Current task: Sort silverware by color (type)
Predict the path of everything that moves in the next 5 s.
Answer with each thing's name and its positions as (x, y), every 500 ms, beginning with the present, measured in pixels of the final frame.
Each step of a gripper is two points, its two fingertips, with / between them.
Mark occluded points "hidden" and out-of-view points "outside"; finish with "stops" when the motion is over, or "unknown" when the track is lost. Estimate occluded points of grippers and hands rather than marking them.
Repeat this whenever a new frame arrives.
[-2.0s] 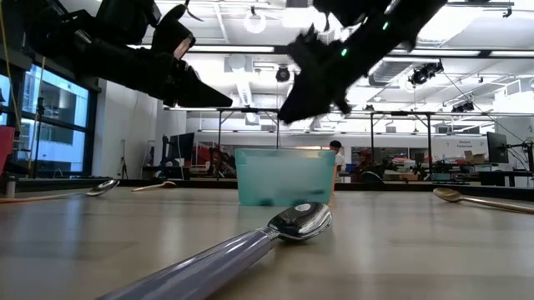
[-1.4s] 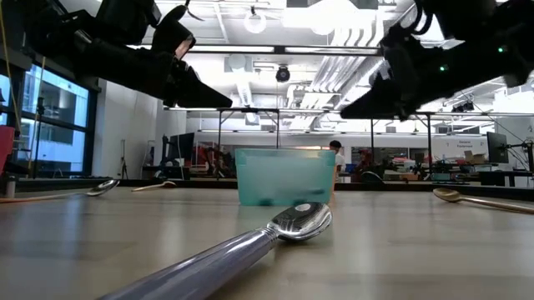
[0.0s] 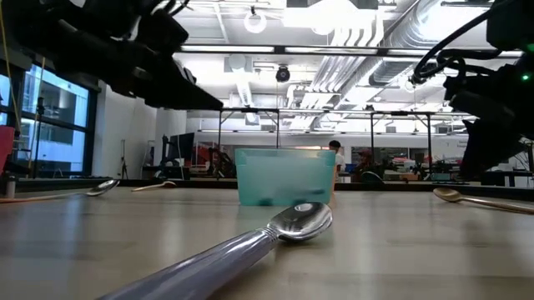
gold spoon: (484, 202) (461, 193) (437, 185) (414, 177) hidden hidden hidden hidden hidden hidden hidden
robot's left gripper: (222, 106)/(222, 106) (221, 100)/(221, 100) (221, 100)/(221, 100) (224, 90)/(224, 90) (224, 90)/(224, 90) (224, 90)/(224, 90) (224, 90)/(224, 90) (226, 86)/(226, 86) (226, 86)/(226, 86) (232, 88)/(232, 88) (212, 119)/(212, 119)
robot's right gripper: (463, 175)/(464, 175) (461, 192)/(473, 192) (454, 205)/(456, 204) (418, 178)/(418, 178) (337, 108)/(337, 108) (292, 133)/(292, 133) (282, 155)/(282, 155) (284, 159)/(285, 157) (285, 132)/(286, 132) (310, 124)/(310, 124) (342, 116)/(342, 116)

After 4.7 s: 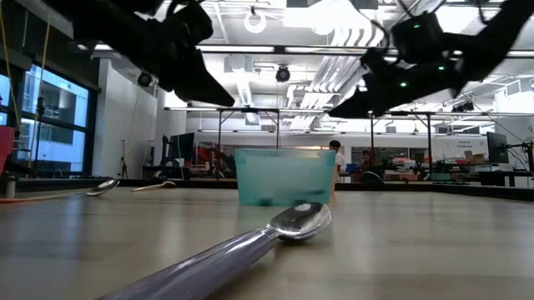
robot's left gripper: (234, 103)/(234, 103) (178, 137)/(178, 137) (115, 143)/(115, 143) (80, 164)/(81, 164) (78, 185)/(83, 184) (67, 200)/(67, 200) (113, 154)/(113, 154) (18, 73)/(18, 73) outside outside outside
robot's right gripper: (328, 115)/(328, 115) (347, 119)/(347, 119) (347, 117)/(347, 117) (346, 113)/(346, 113) (346, 113)/(346, 113) (347, 118)/(347, 118) (351, 128)/(351, 128) (354, 137)/(354, 137) (356, 141)/(356, 141) stops

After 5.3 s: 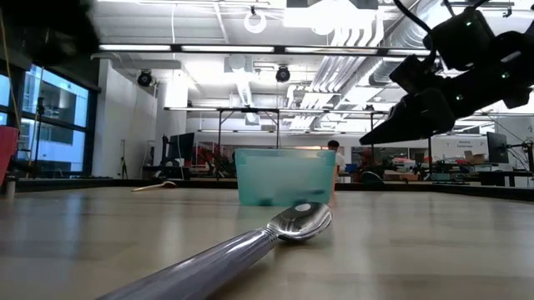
gray-handled silver spoon: (225, 257) (225, 257) (225, 257) (225, 257) (225, 257) (230, 257) (218, 249) (171, 229) (217, 180) (262, 130) (298, 102)
robot's left gripper: (82, 34)/(74, 15) (191, 105)/(189, 88) (246, 149)/(267, 118) (231, 237)/(256, 226) (246, 201)/(277, 182) (224, 245)/(247, 240) (267, 212)/(293, 205) (218, 242)/(220, 250) (204, 234)/(200, 237) (256, 96)/(257, 94) (309, 101)/(311, 99)

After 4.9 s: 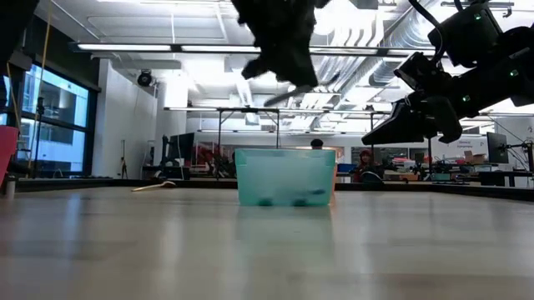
gray-handled silver spoon: (299, 91) (293, 146) (285, 170) (283, 185) (283, 192) stops
gold spoon: (155, 186) (155, 186) (155, 186) (155, 186) (155, 186) (155, 186) (155, 186) (155, 186) (155, 186) (157, 186) (169, 172)
robot's left gripper: (309, 89)/(311, 87) (298, 145)/(300, 144) (284, 161)/(287, 159) (277, 164)/(285, 160) (249, 98)/(256, 94) (192, 115)/(197, 115) (159, 154)/(165, 157) (146, 171)/(153, 173) (144, 183)/(151, 184) (148, 191)/(151, 191) (152, 177)/(152, 177)

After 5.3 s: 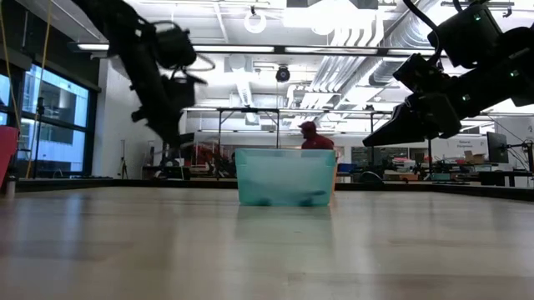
gold spoon: (180, 150) (216, 113) (251, 77) (272, 55) (274, 66) (283, 102) (294, 136) (297, 150) hidden hidden hidden
robot's left gripper: (177, 149)/(177, 149) (243, 100)/(243, 100) (261, 72)/(261, 71) (270, 70)/(270, 70) (269, 83)/(270, 79) (251, 115)/(253, 112) (235, 108)/(236, 105) stops
robot's right gripper: (364, 142)/(364, 142) (341, 101)/(341, 101) (290, 57)/(291, 64) (268, 41)/(269, 48) (269, 45)/(269, 45) (275, 91)/(275, 91) (290, 143)/(290, 143) (291, 154)/(291, 154) (288, 161)/(288, 161) (287, 161)/(289, 159) (281, 136)/(281, 136)

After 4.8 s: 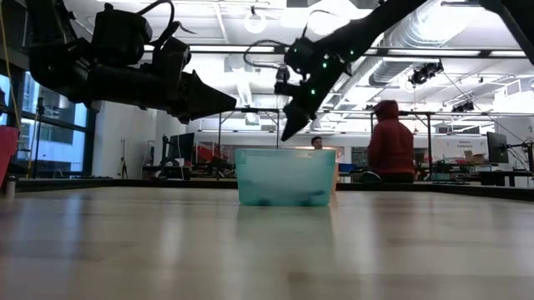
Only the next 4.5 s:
robot's left gripper: (235, 105)/(236, 103) (235, 105)/(236, 103) (229, 93)/(229, 93) (210, 77)/(210, 77) (198, 91)/(198, 91) (192, 97)/(192, 97) (191, 96)/(191, 96) (188, 92)/(188, 92) (186, 85)/(184, 83) (189, 96)/(185, 92)
robot's right gripper: (284, 142)/(285, 141) (298, 123)/(298, 123) (340, 92)/(340, 92) (396, 118)/(396, 118) (495, 130)/(495, 130) outside outside outside (518, 146)/(518, 146) outside

